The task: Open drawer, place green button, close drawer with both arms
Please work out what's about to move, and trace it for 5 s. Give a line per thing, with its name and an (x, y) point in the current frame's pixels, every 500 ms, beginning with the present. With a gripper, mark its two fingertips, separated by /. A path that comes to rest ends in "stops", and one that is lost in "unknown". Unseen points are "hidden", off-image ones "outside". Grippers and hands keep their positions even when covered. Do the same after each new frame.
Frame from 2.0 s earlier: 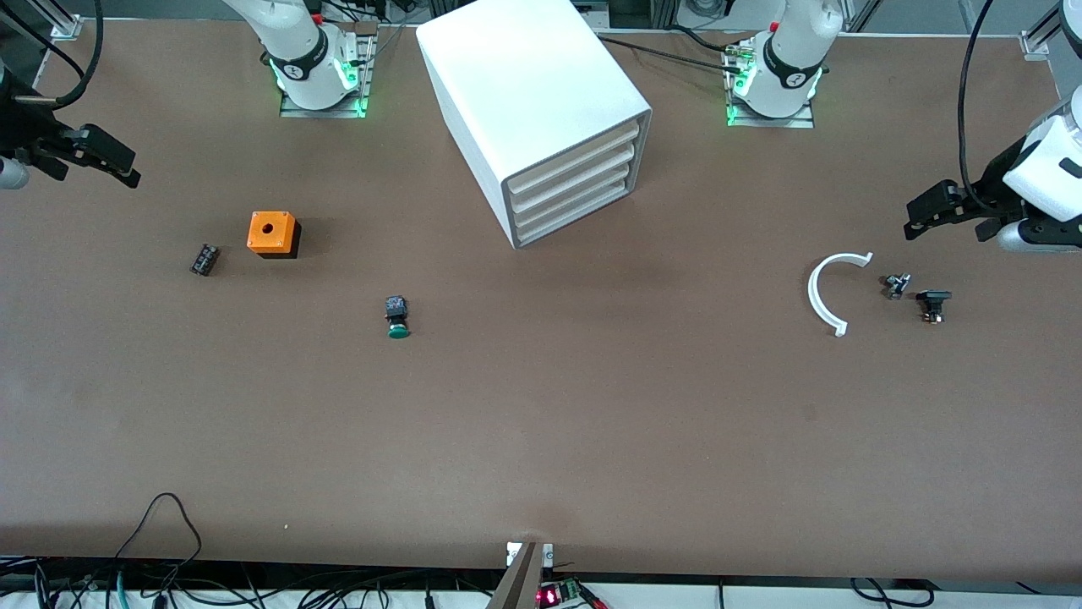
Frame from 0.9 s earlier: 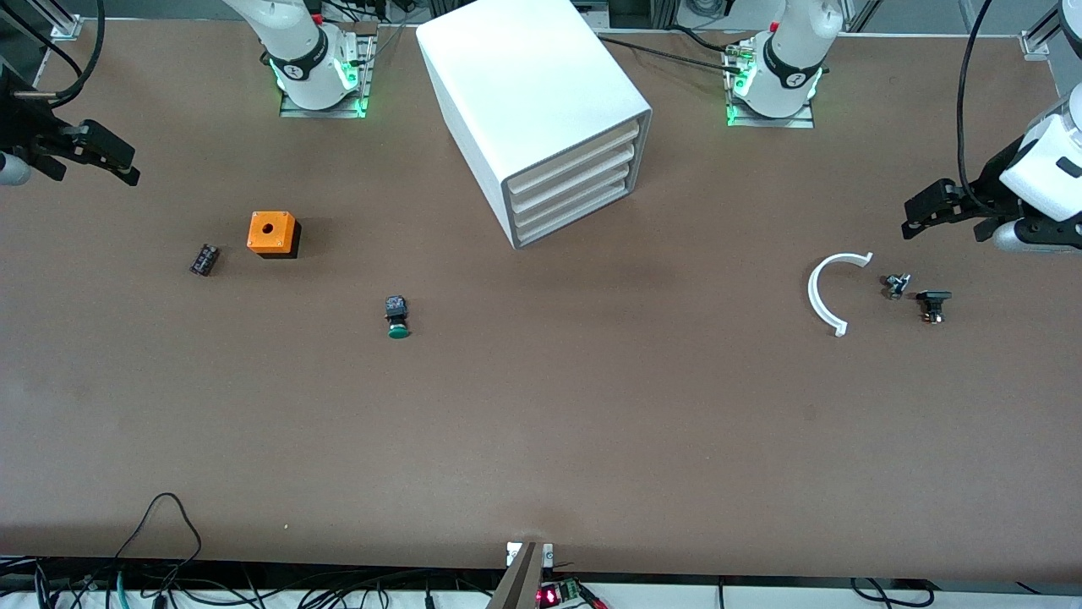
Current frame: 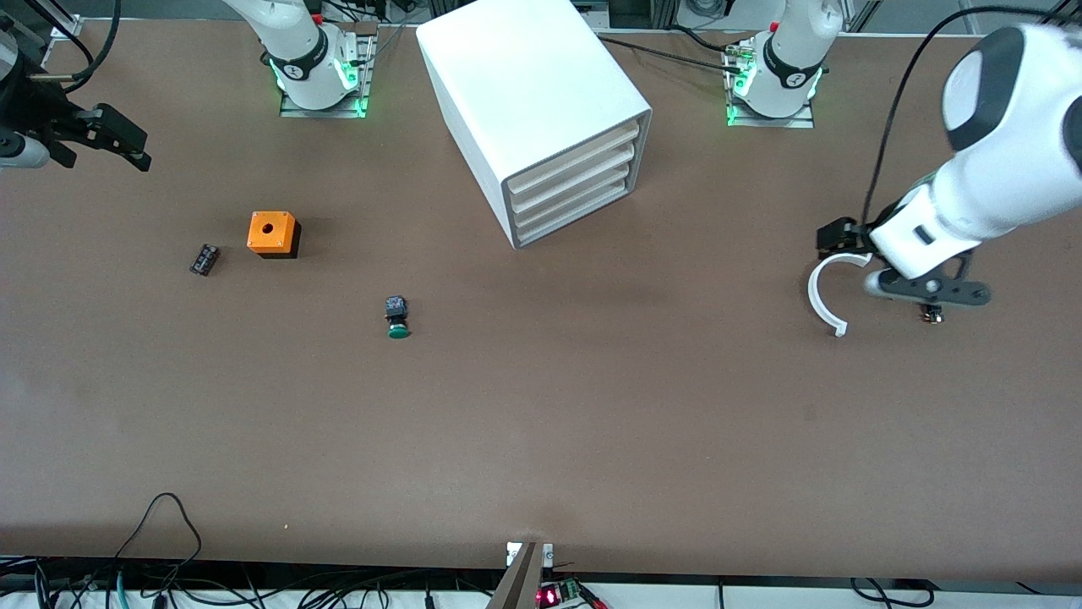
white bottom drawer: (551, 169) (551, 169) (551, 169) (551, 169) (551, 169) (551, 169) (559, 179) (567, 188) (596, 226) (602, 233) (602, 233)
robot's left gripper: (820, 253)/(880, 260) (731, 265)/(780, 276) (664, 255)/(702, 266) (608, 220)/(631, 235) (588, 201)/(606, 216) (579, 187)/(594, 199) (577, 181)/(583, 186) (595, 207)/(599, 210) (636, 262)/(642, 266) (663, 297)/(687, 313) (774, 310)/(811, 335)
robot's right gripper: (76, 162)/(145, 166) (76, 153)/(145, 157) (73, 155)/(141, 158) (81, 153)/(149, 157) (131, 210)/(191, 212) (190, 243)/(247, 240) (248, 290)/(300, 283) (290, 321)/(339, 311) (326, 333)/(373, 325) (347, 330)/(392, 322) (365, 319)/(409, 313)

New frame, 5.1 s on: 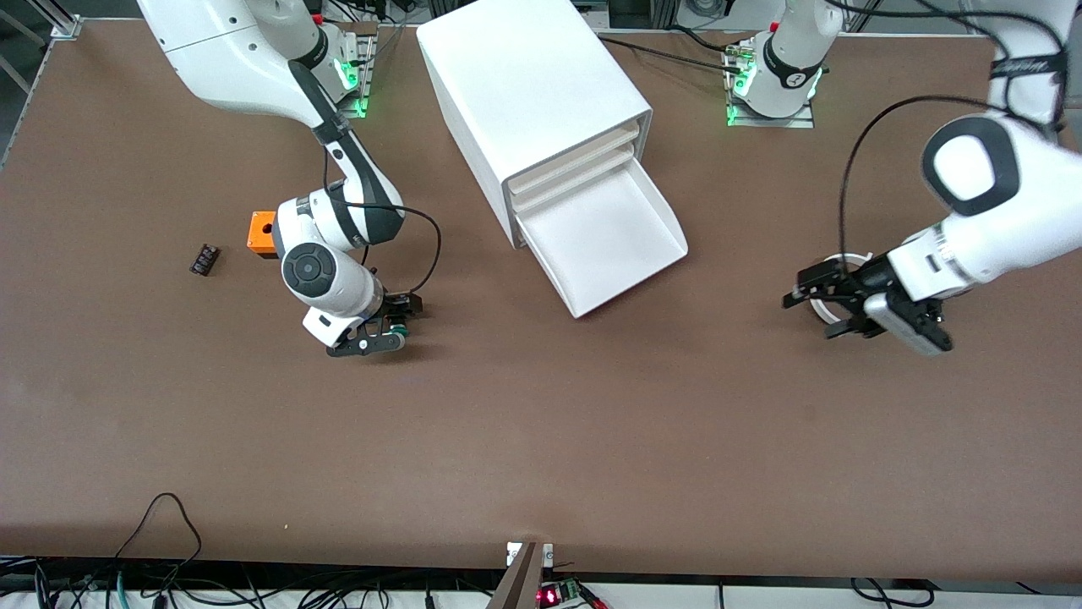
green push button: (397, 316) (397, 316) (397, 316) (397, 316) (397, 316) (396, 335) (452, 314) (516, 288) (550, 267) (573, 251) (595, 236)
robot's left gripper: (789, 303)/(829, 330) (910, 244)/(971, 268) (929, 235)/(1000, 242) (932, 223)/(1003, 227) (923, 225)/(994, 230) (917, 233)/(986, 238) (925, 241)/(996, 246) (922, 245)/(992, 250) stops
robot's right gripper: (365, 318)/(409, 312) (372, 311)/(414, 305) (376, 310)/(413, 305) (385, 312)/(407, 309) (387, 315)/(406, 312) (384, 330)/(404, 325) (407, 334)/(427, 321) (499, 295)/(511, 275) (563, 272)/(565, 250) (577, 248)/(573, 229) (587, 249)/(582, 230)

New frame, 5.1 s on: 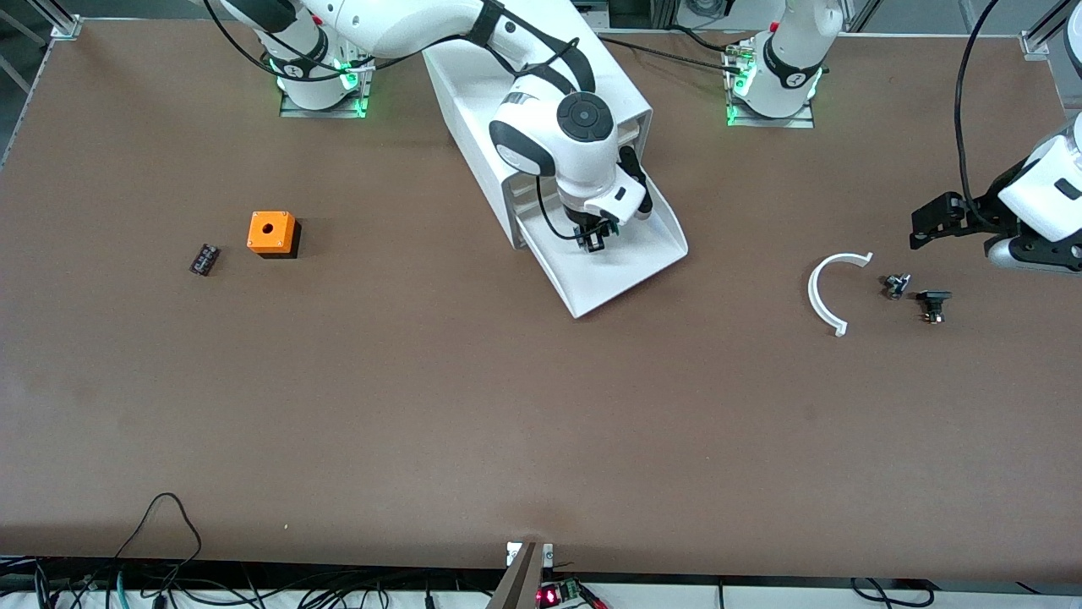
white bottom drawer: (602, 233) (602, 233) (602, 233) (602, 233) (602, 233) (602, 233) (590, 220) (564, 186) (552, 170) stops
robot's left gripper: (915, 242)/(986, 248) (915, 242)/(986, 248) (915, 244)/(986, 250) (820, 281)/(879, 287) (708, 306)/(758, 297) (653, 311)/(695, 295) (628, 289)/(670, 275) (578, 235)/(621, 229) (565, 215)/(608, 212) (582, 249)/(628, 242) (716, 302)/(766, 287)
robot's right gripper: (588, 248)/(583, 230) (591, 247)/(584, 229) (602, 258)/(592, 218) (583, 265)/(594, 220) (447, 310)/(497, 275) (304, 311)/(370, 304) (134, 279)/(200, 295) (62, 222)/(129, 233) (74, 210)/(136, 219) (79, 196)/(144, 200) (75, 189)/(139, 192)

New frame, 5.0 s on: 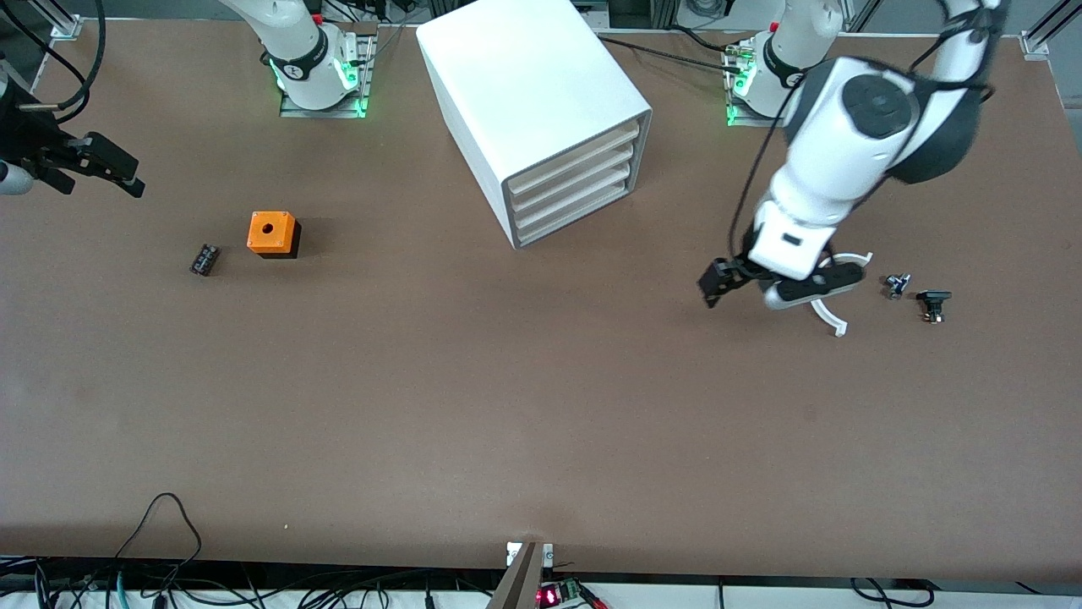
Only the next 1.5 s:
robot's left gripper: (716, 302)/(766, 287) (871, 251)/(939, 250) (934, 223)/(1008, 235) (931, 217)/(1005, 230)

